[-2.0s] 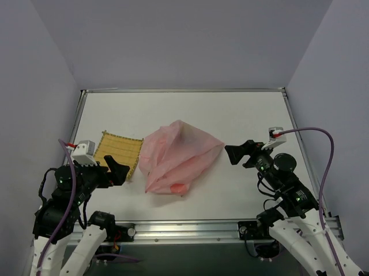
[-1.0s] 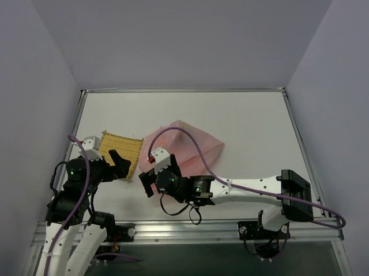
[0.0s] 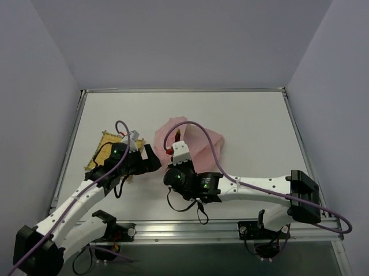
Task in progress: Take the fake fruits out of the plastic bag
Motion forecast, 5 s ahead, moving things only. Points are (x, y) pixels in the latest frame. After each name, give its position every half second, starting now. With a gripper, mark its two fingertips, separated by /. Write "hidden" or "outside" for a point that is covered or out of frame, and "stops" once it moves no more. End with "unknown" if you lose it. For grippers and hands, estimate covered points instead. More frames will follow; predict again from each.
pink plastic bag: (189, 148) (193, 146) (182, 143) (181, 136) (193, 144) (191, 143) (191, 148) (191, 151) (192, 147) stops
bunch of dark red grapes: (178, 140) (181, 140) (183, 141) (186, 146) (188, 143) (191, 146) (191, 148) (191, 149) (194, 148) stops
robot's left gripper: (147, 167)/(162, 164) (164, 157)/(177, 155) (161, 144)/(161, 144) (153, 131)/(153, 131) (155, 142)/(155, 142) (162, 152)/(162, 152) (165, 155)/(165, 155) (160, 160)/(160, 160) (163, 169)/(163, 169) (163, 160)/(163, 160) (150, 157)/(168, 158)
robot's right gripper: (179, 162)/(179, 162) (188, 160)/(188, 160) (198, 145)/(198, 145) (207, 126)/(207, 126) (234, 147)/(234, 147) (229, 129)/(244, 134) (207, 134)/(218, 132) (197, 145)/(216, 141) (219, 134)/(219, 134) (220, 124)/(220, 124) (215, 126)/(215, 126)

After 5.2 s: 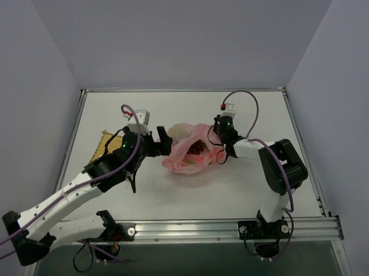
bunch of dark red grapes: (195, 148) (195, 148) (190, 146) (187, 145) hidden hidden (188, 143) stops
robot's left gripper: (154, 142)/(175, 143) (173, 147)/(187, 152) (169, 138)/(169, 138) (171, 137)/(171, 137) (168, 132)/(168, 132) (169, 132)/(171, 132) (153, 120)/(170, 118) (173, 154)/(191, 154) (182, 160)/(182, 160) (183, 162)/(183, 162) (180, 166)/(180, 166)
robot's right gripper: (214, 127)/(214, 127) (213, 124)/(213, 124) (214, 123)/(230, 125) (189, 136)/(202, 132) (215, 143)/(215, 143) (220, 154)/(221, 154) (209, 161)/(209, 161) (206, 161)/(206, 161) (204, 160)/(212, 161) (193, 147)/(206, 147) (215, 144)/(215, 144)

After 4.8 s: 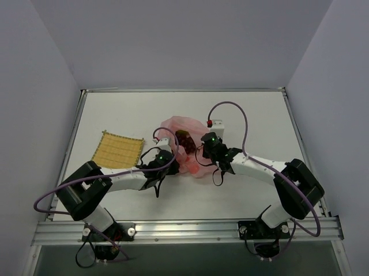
bunch of dark red grapes: (187, 143) (189, 144) (189, 145) (187, 144) (187, 144) hidden hidden (193, 141) (195, 140) (139, 125) (116, 152)
round bumpy green fruit: hidden (206, 142) (205, 143) (202, 143) (201, 144) (201, 145) (199, 145) stops
robot's left gripper: (181, 166)/(181, 166) (179, 166)/(179, 166) (168, 164)/(180, 163) (186, 164)/(190, 164) (193, 147)/(198, 148) (184, 145)/(197, 145) (186, 142)/(190, 141) (193, 139)/(193, 138) (196, 136)/(196, 136) (135, 120)/(135, 120) (99, 143)/(99, 143)
robot's right gripper: (207, 148)/(207, 148) (221, 144)/(221, 144) (219, 148)/(219, 148) (217, 147)/(217, 147) (216, 146)/(216, 146) (214, 147)/(214, 147) (213, 148)/(213, 148) stops

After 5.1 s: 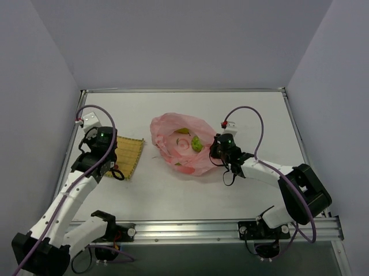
pink plastic bag: (183, 144) (183, 143) (183, 143) (183, 143) (183, 143) (184, 143) (187, 144) (191, 144) (193, 144) stops
bunch of dark red grapes: (110, 159) hidden (106, 146) (115, 145) stops
round bumpy green fruit: (197, 144) (197, 144) (197, 144) (197, 144) (197, 144) (197, 144) (198, 144) hidden hidden hidden (193, 135)
robot's left gripper: (101, 142)/(102, 142) (95, 143)/(96, 142) (100, 138)/(100, 138) (116, 135)/(117, 135) (122, 138)/(126, 136) (132, 137)/(140, 134) (185, 151)/(194, 152) (193, 144)/(210, 146) (202, 139)/(218, 143) (199, 141)/(212, 144) (182, 138)/(194, 140)
robot's right gripper: (211, 148)/(211, 148) (211, 147)/(211, 147) (211, 147)/(211, 147) (211, 147)/(211, 147) (211, 147)/(211, 147) (211, 147)/(211, 147) (217, 145)/(217, 145) (220, 144)/(220, 144) (221, 144)/(221, 144) (222, 143)/(222, 143) (216, 139)/(216, 139)

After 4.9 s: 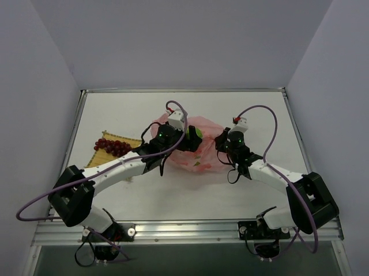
pink plastic bag: (193, 144) (198, 146) (206, 145) (206, 148) (206, 150) (204, 153) (201, 153) (200, 151) stops
round bumpy green fruit: (194, 135) (191, 136) (200, 145) (199, 150) (198, 153) (197, 155) (196, 154) (195, 152) hidden hidden (196, 146)
robot's left gripper: (189, 136)/(202, 140) (188, 136)/(200, 137) (190, 137)/(203, 139) (193, 146)/(207, 149) (180, 135)/(197, 139) (196, 149)/(201, 151) (187, 153)/(203, 160) (186, 151)/(201, 156) (193, 145)/(207, 150) (190, 143)/(202, 147) (196, 151)/(205, 155)
robot's right gripper: (217, 139)/(217, 139) (227, 141)/(227, 141) (235, 143)/(235, 143) (234, 148)/(234, 148) (233, 157)/(233, 157) (232, 156)/(232, 156) (231, 156)/(231, 156) (228, 158)/(228, 158) stops

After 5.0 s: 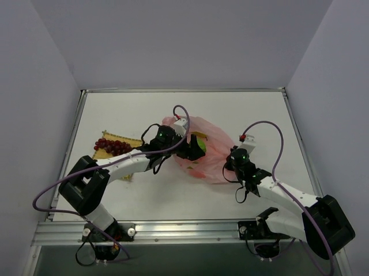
pink plastic bag: (199, 149) (198, 149) (198, 149) (198, 149) (198, 148) (197, 148) (197, 148) (197, 148) (204, 145) (199, 148) (192, 158)
round bumpy green fruit: (198, 146) (178, 140) hidden hidden hidden hidden (104, 162) (102, 159) (102, 160) stops
yellow-green pear: (198, 135) (198, 134) (198, 134) (198, 134) (198, 134) (198, 134) (198, 134) (198, 134) hidden (201, 136) (197, 148)
robot's left gripper: (195, 150)/(205, 154) (177, 145)/(185, 150) (107, 166)/(120, 157) (95, 167)/(105, 156) (99, 165)/(109, 155) (98, 166)/(110, 153) (92, 155)/(104, 141) (170, 151)/(184, 151) (198, 140)/(205, 141) (176, 145)/(182, 146) (188, 151)/(197, 153)
robot's right gripper: (227, 158)/(227, 158) (228, 158)/(228, 158) (228, 157)/(228, 157) (227, 157)/(227, 157) (227, 156)/(227, 156) (228, 155)/(228, 155) (228, 155)/(228, 155) (227, 155)/(227, 155) (227, 154)/(227, 154) (221, 159)/(221, 159) (216, 167)/(216, 167)

